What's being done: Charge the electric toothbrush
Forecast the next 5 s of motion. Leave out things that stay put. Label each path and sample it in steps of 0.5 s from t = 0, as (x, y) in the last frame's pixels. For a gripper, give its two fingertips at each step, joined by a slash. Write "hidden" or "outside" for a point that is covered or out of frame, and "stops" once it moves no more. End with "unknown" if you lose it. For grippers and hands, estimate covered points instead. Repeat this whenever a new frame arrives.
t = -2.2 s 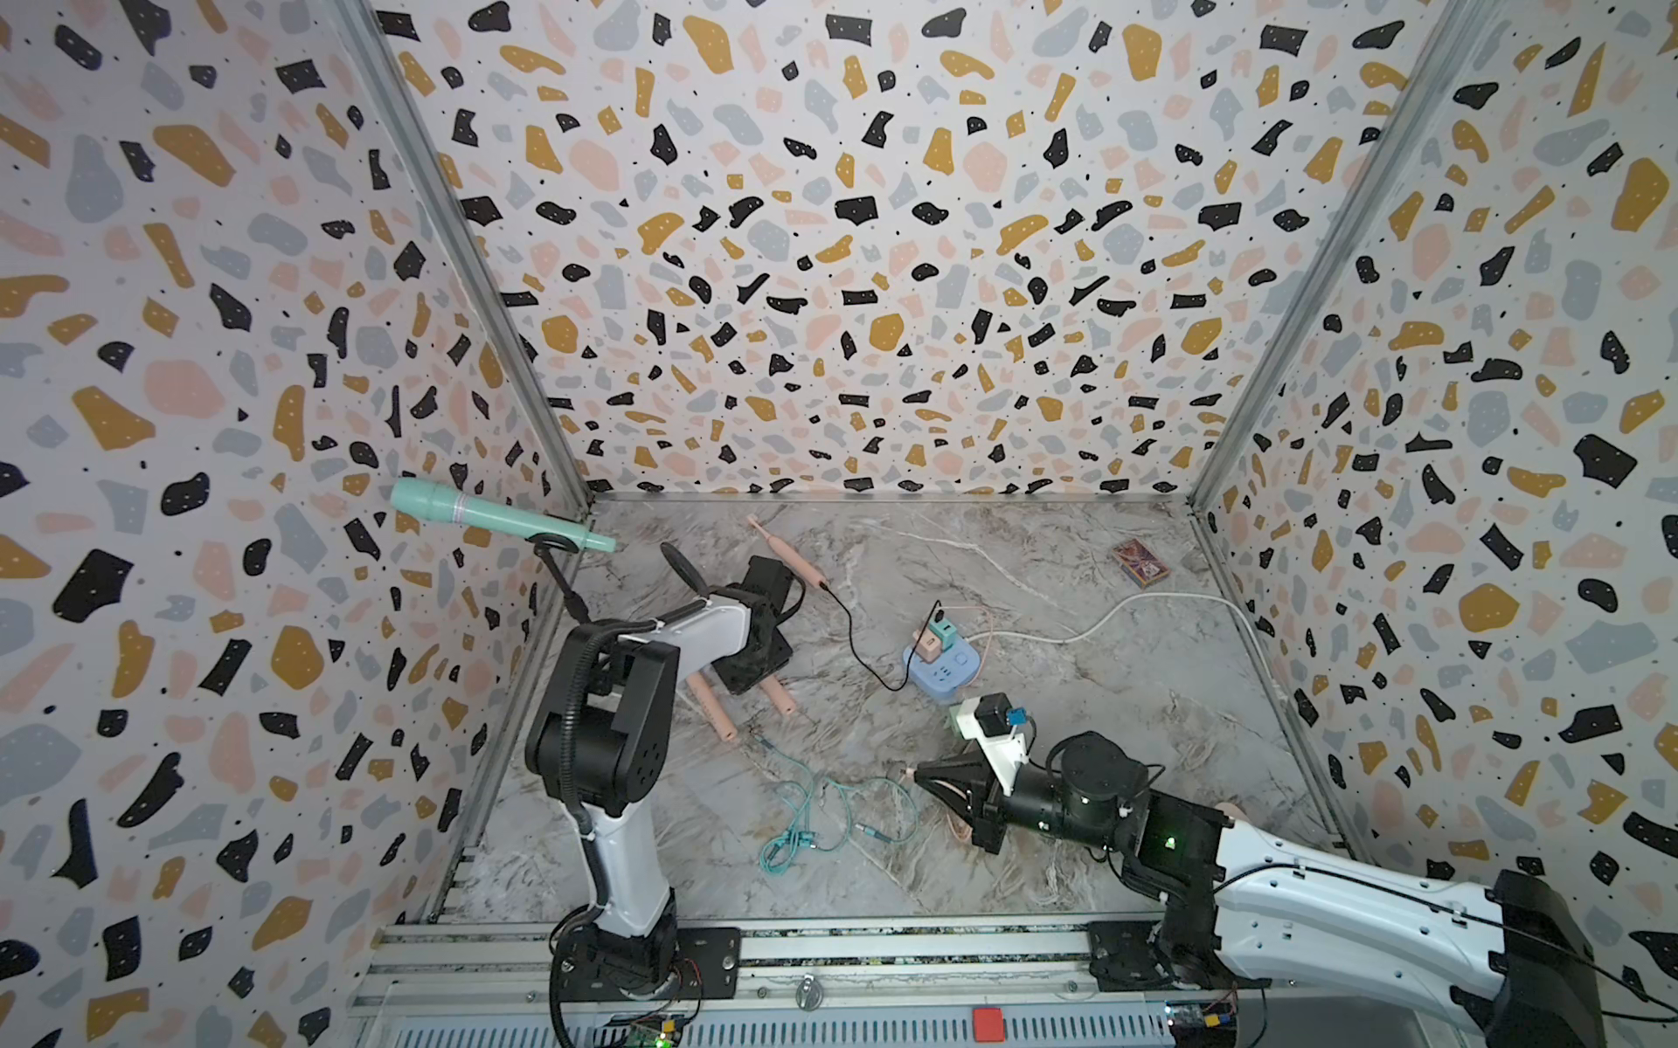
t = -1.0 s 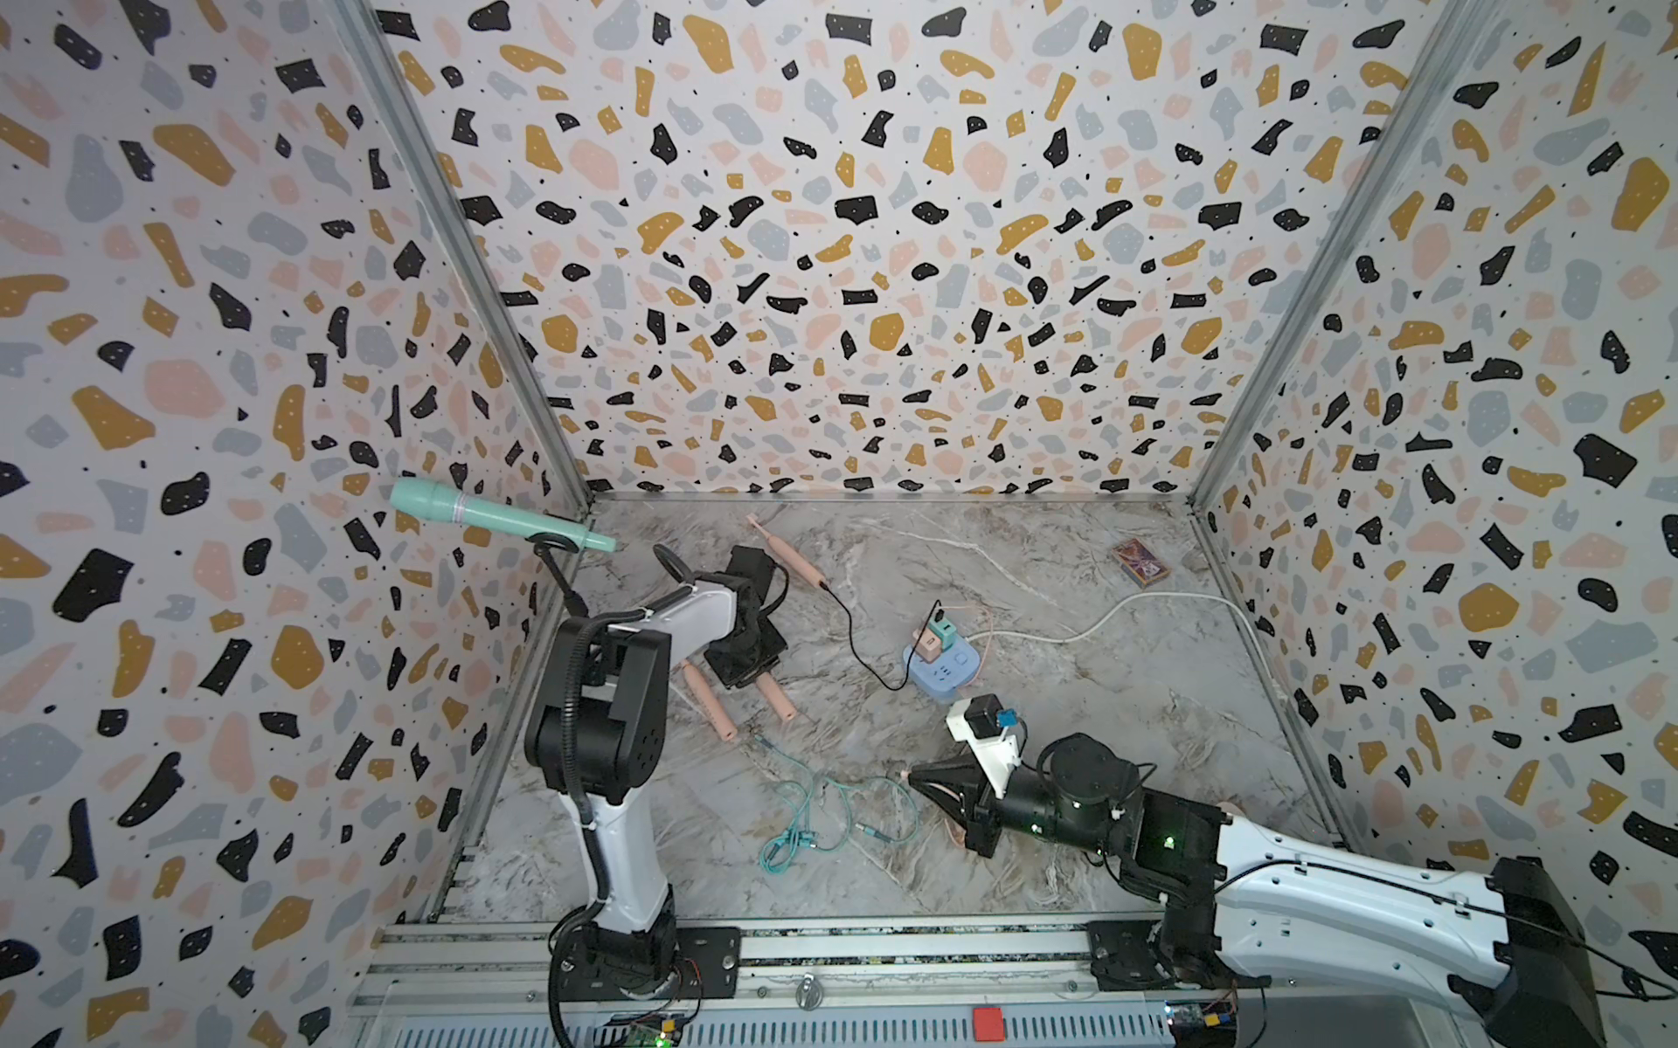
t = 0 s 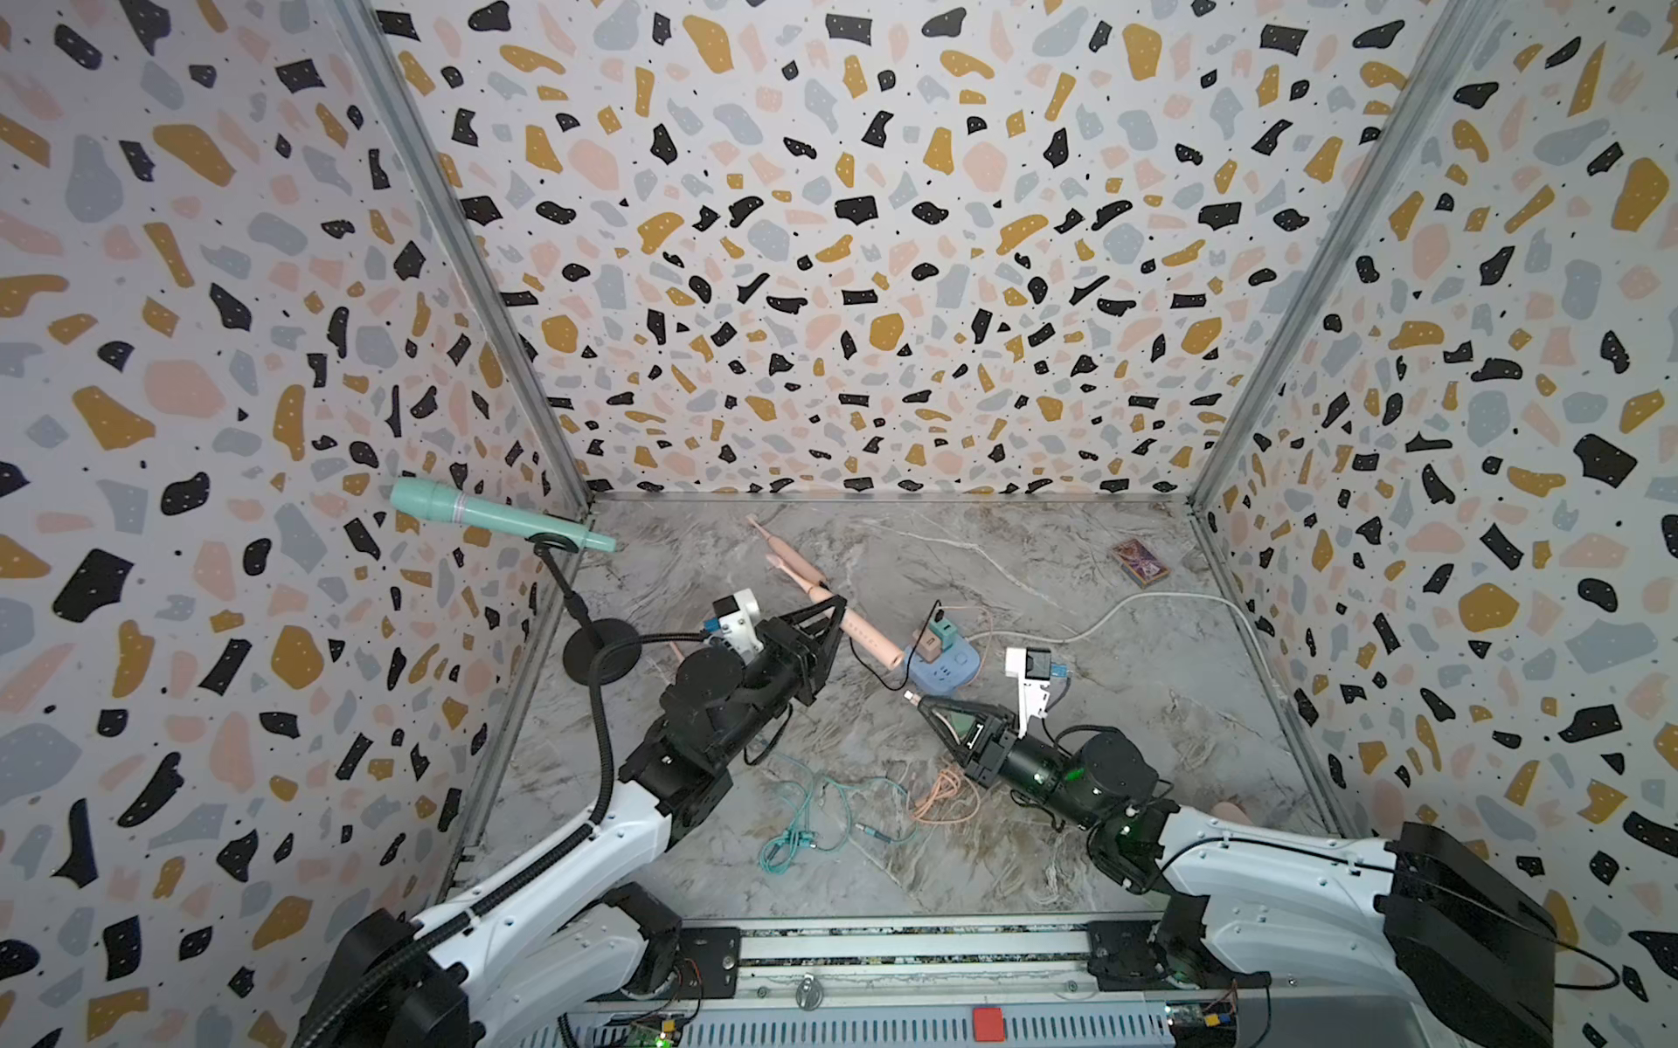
pink electric toothbrush: (842, 616) (842, 644) (841, 642) (838, 641) (832, 634) (827, 634) (826, 630) (826, 629) (824, 629) (772, 583) (762, 586)
pink charging cable: (944, 789) (950, 788) (952, 785) (943, 780) (941, 776) (941, 773) (939, 771) (937, 770) (934, 770) (912, 729) (873, 701)
robot's left gripper: (844, 615)/(843, 604) (840, 640)/(838, 628) (842, 640)/(839, 627) (843, 641)/(840, 628) (837, 637)/(835, 625) (835, 636)/(833, 625) (833, 630)/(831, 619) (834, 633)/(833, 622) (830, 632)/(829, 620) (777, 587)/(776, 574) (756, 583)/(761, 570)
robot's right gripper: (923, 700)/(923, 700) (920, 698)/(920, 697) (925, 681)/(926, 680) (911, 682)/(912, 681) (905, 672)/(907, 671) (900, 671)/(902, 671) (899, 663)/(900, 663) (894, 670)/(895, 670) (893, 665)/(894, 664) (920, 689)/(945, 675) (977, 704)/(1019, 685)

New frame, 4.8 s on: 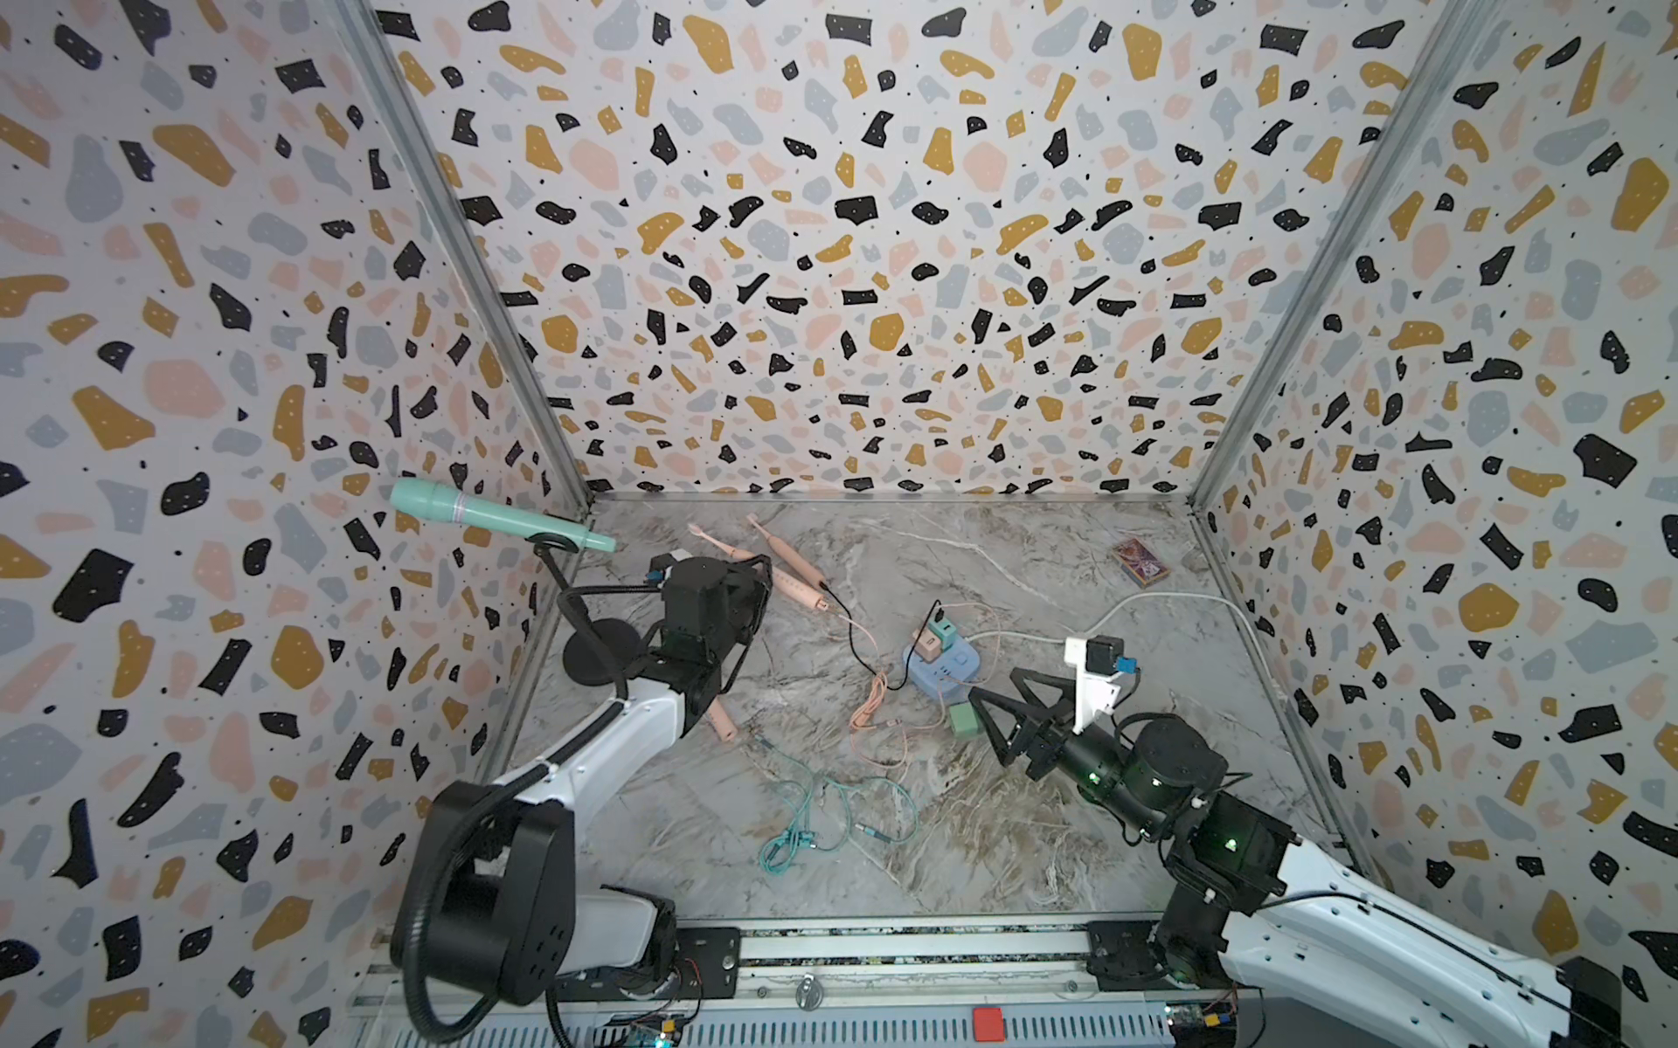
pink electric toothbrush: (766, 571) (758, 607) stops
robot's left gripper: (762, 574)/(765, 561) (757, 627)/(765, 616) (757, 649)/(767, 637) (750, 645)/(779, 615) (721, 609)/(766, 565) (701, 636)/(750, 588) (740, 684)/(784, 634) (863, 763)/(889, 718) (888, 740)/(902, 719) (890, 735)/(895, 730) (883, 739)/(887, 733)
robot's right gripper: (972, 693)/(1010, 674) (970, 720)/(1021, 706) (967, 730)/(1022, 724) (934, 763)/(980, 740) (886, 847)/(911, 806) (881, 840)/(897, 811) (878, 833)/(879, 829) (892, 754)/(894, 751) (891, 762)/(893, 758) (891, 762)/(893, 758) (909, 806)/(924, 769)

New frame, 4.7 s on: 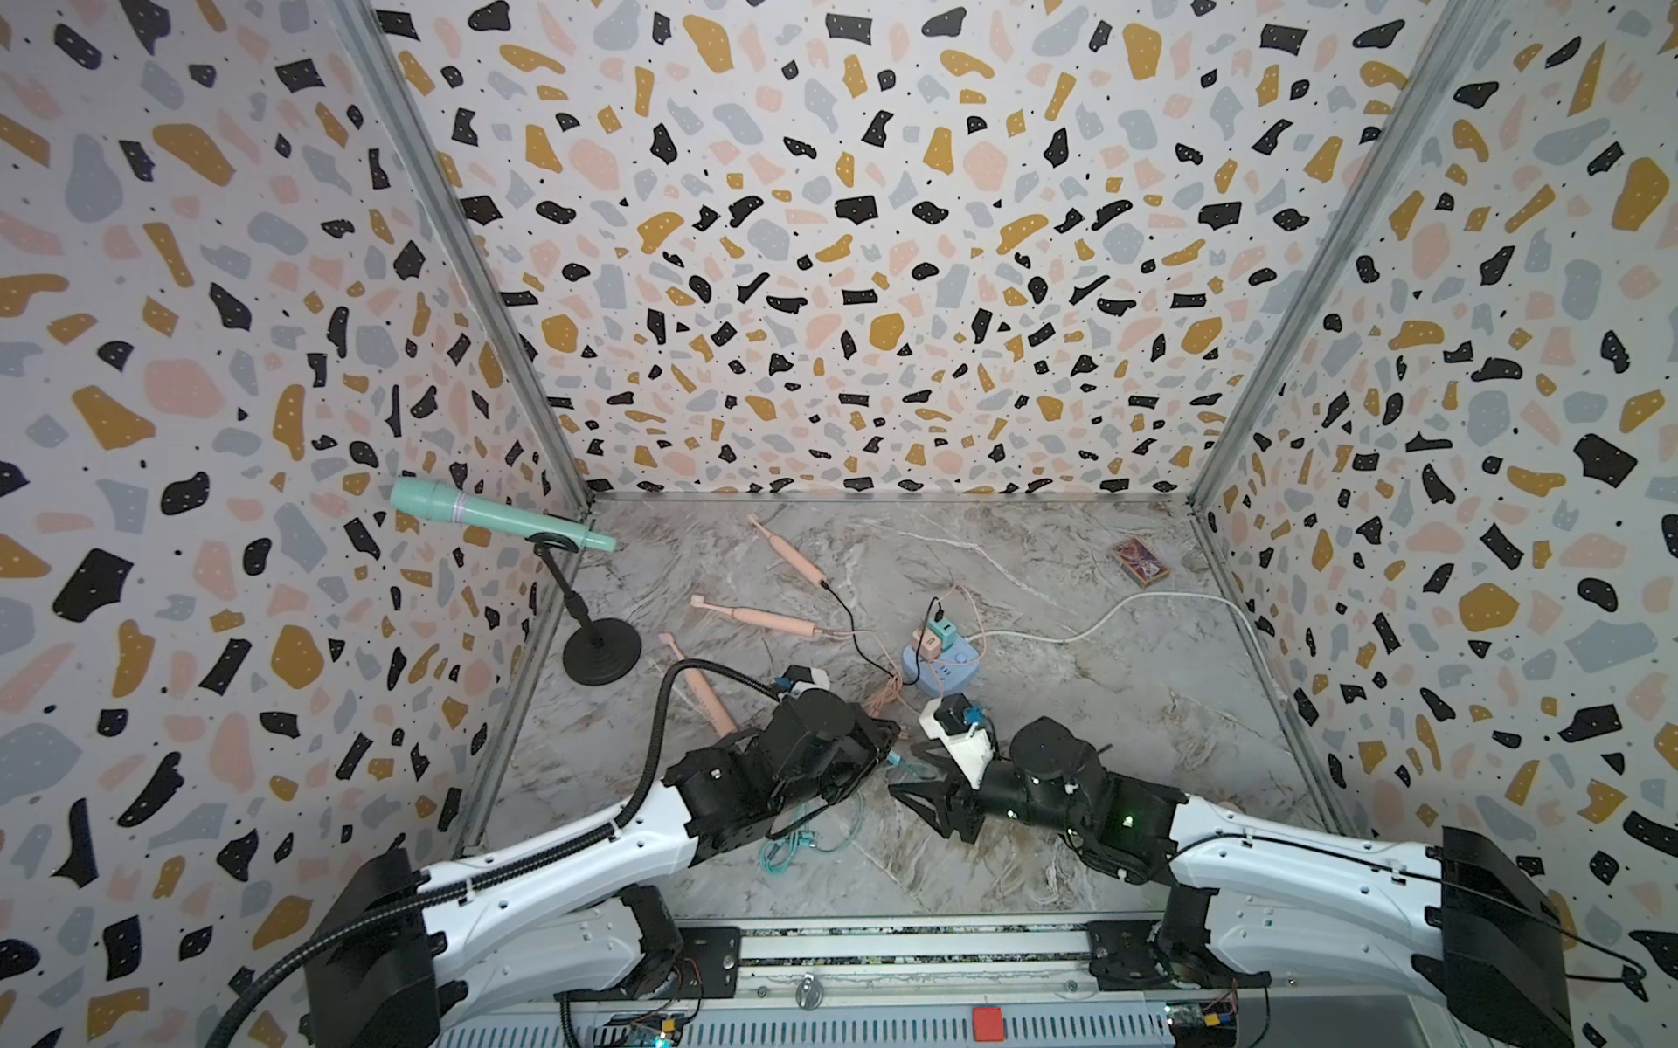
teal charging cable: (805, 825) (805, 825) (805, 825) (807, 825) (844, 823) (884, 828) stops
robot's left gripper: (891, 735)/(896, 730) (884, 746)/(887, 739) (887, 739)/(890, 733) (882, 745)/(891, 722) (906, 672)/(972, 646) (953, 697)/(1012, 729) (956, 698)/(1001, 733) (963, 719)/(995, 741) (945, 704)/(997, 715) (952, 714)/(997, 725) (962, 707)/(999, 715)
robot's right gripper: (891, 788)/(912, 752) (899, 793)/(910, 761) (887, 772)/(896, 752) (890, 757)/(892, 752) (1014, 725)/(1017, 723) (1094, 725)/(1096, 725) stops

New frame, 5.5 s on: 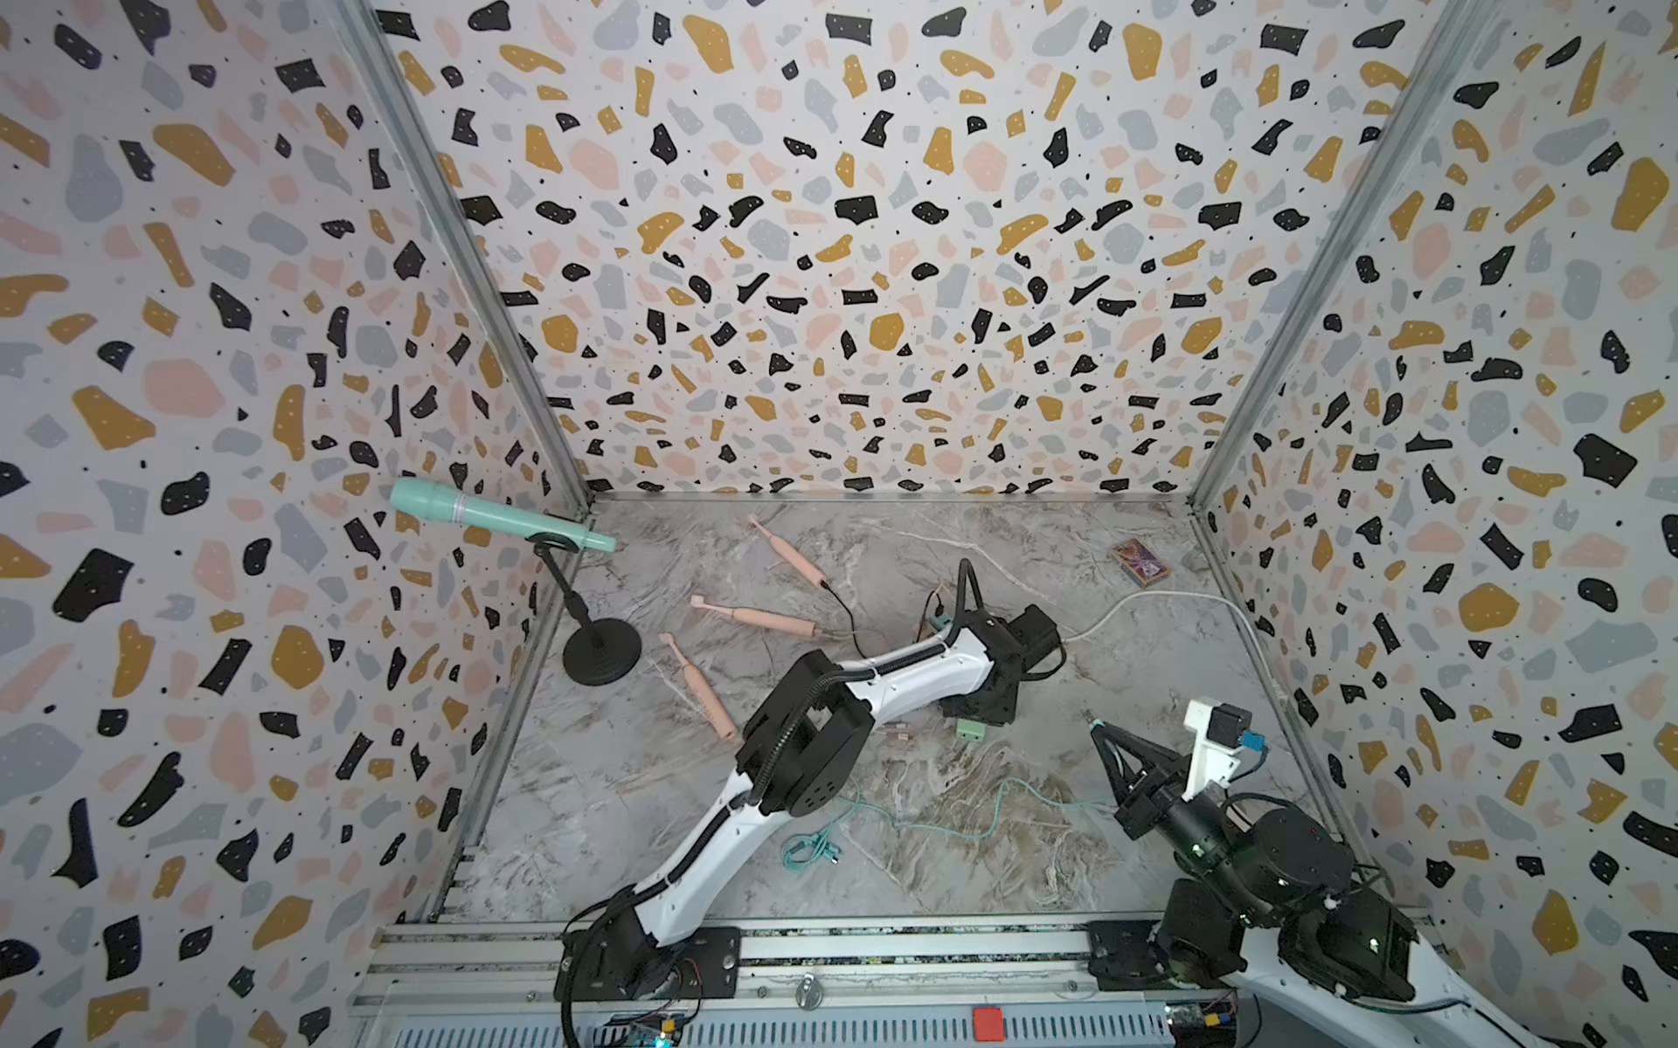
teal charging cable: (884, 828) (879, 829) (868, 831) (857, 833) (849, 830) stops
green USB power adapter: (973, 726) (954, 697) (911, 674) (905, 666) (897, 682) (894, 704) stops
robot's left gripper: (964, 711)/(991, 717) (936, 630)/(966, 621) (891, 657)/(909, 638) (891, 646)/(900, 626) (889, 656)/(896, 635) (876, 705)/(889, 678) stops
robot's right gripper: (1092, 729)/(1095, 728) (1065, 746)/(1067, 744) (1044, 772)/(1045, 768) (1002, 773)/(1003, 769) (962, 729)/(965, 726) (936, 726)/(940, 721) (926, 735)/(930, 731) (918, 742)/(921, 737) stops

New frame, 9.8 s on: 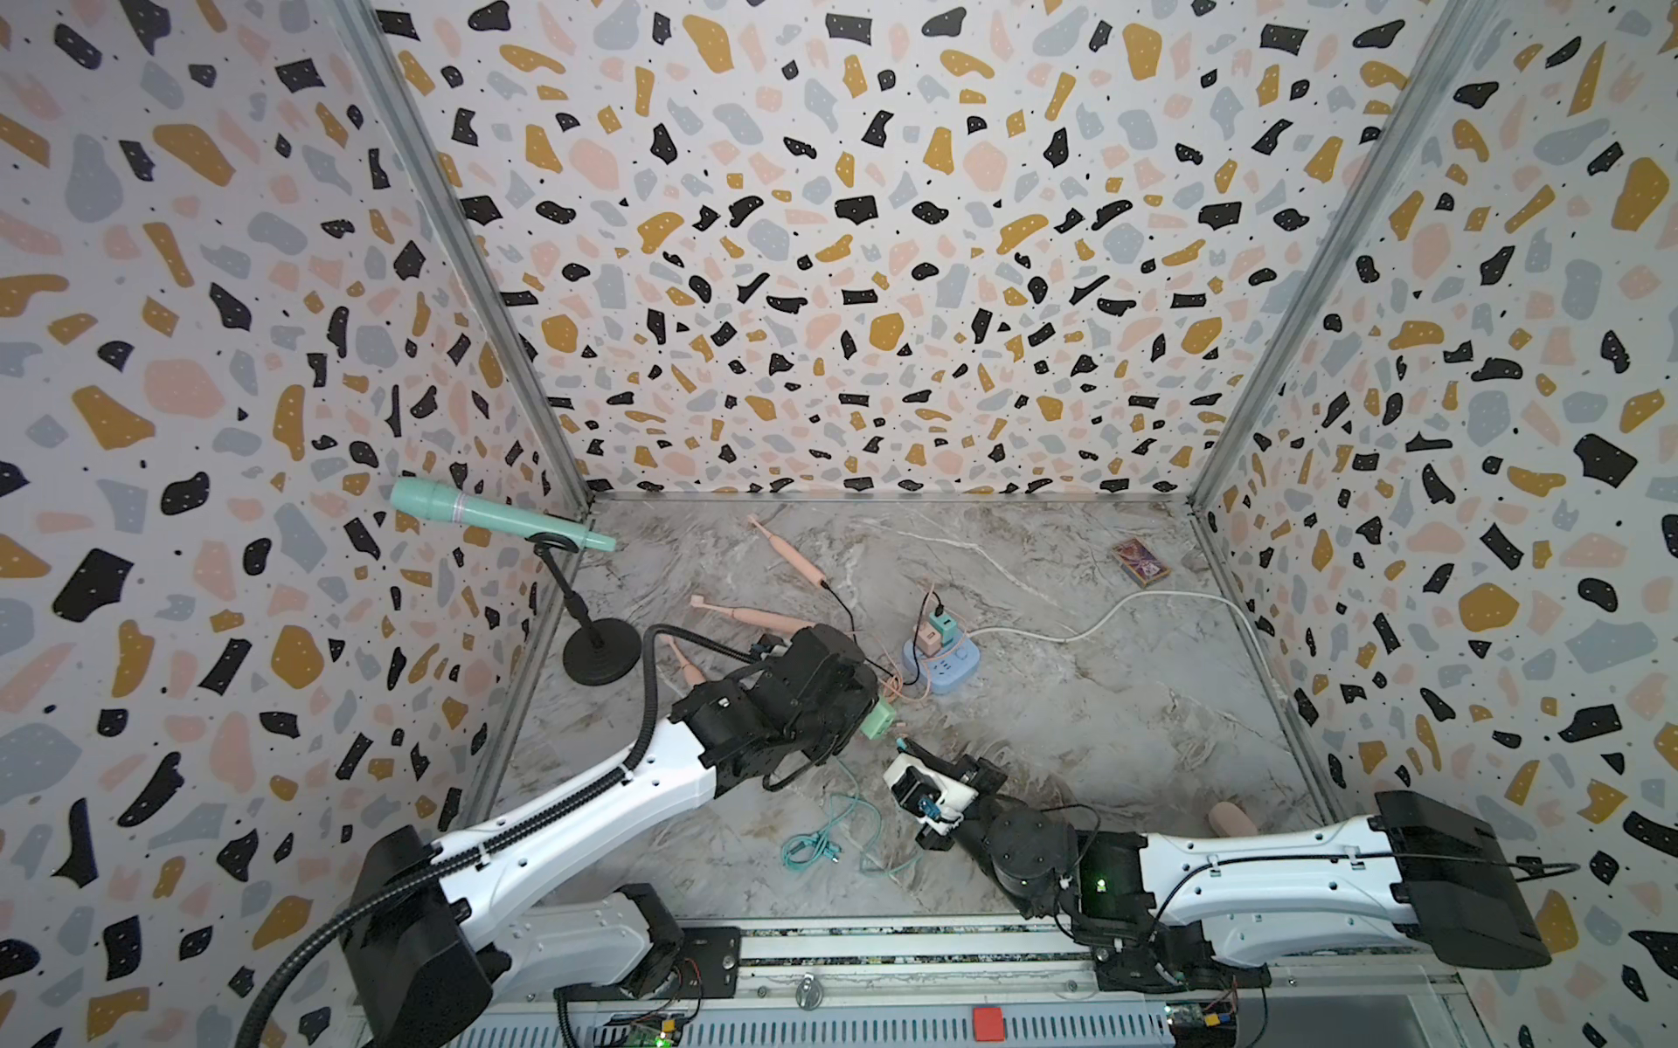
robot's right gripper: (902, 746)/(906, 742) (905, 732)/(909, 728) (907, 746)/(911, 741) (908, 737)/(912, 732) (903, 740)/(907, 736) (903, 738)/(907, 733) (893, 733)/(896, 729) (889, 732)/(893, 728) (886, 727)/(889, 723) (897, 752)/(960, 693) (877, 735)/(917, 704)

